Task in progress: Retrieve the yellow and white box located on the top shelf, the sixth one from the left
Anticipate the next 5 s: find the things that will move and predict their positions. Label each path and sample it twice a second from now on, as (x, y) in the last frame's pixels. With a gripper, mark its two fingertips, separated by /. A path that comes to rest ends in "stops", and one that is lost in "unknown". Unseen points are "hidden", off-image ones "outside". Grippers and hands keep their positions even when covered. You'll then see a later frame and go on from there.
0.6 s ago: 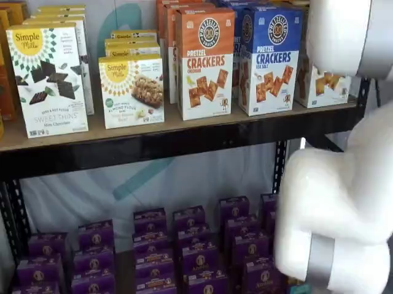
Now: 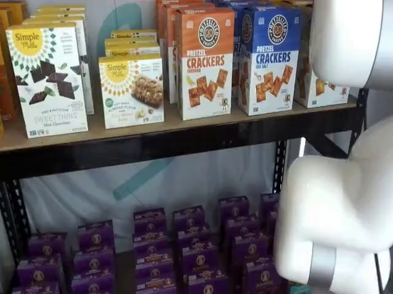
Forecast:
robot gripper: (367, 32)/(343, 17) (363, 30)/(339, 14) (358, 27)/(335, 12) (355, 23)/(332, 8) (354, 19)/(331, 5) (352, 18)/(329, 4) (351, 21)/(328, 7) (351, 23)/(328, 9) (351, 24)/(328, 10) (350, 29)/(329, 15) (349, 30)/(330, 16)

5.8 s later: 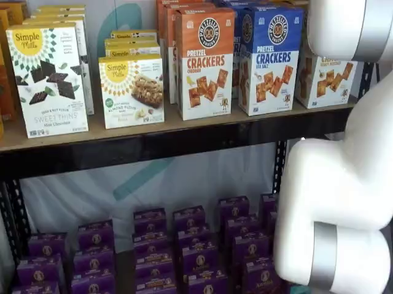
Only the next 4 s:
yellow and white pretzel cracker box: (329, 56) (329, 55) (329, 55) (333, 49) (343, 53) (355, 72) (341, 87) (327, 101) (318, 110)
robot gripper: (348, 31)/(333, 18) (348, 30)/(333, 18) (349, 30)/(333, 18) (352, 23)/(337, 12) (364, 24)/(347, 12) (377, 42)/(359, 26) (360, 55)/(341, 37) (343, 69)/(324, 49) (333, 77)/(314, 56)

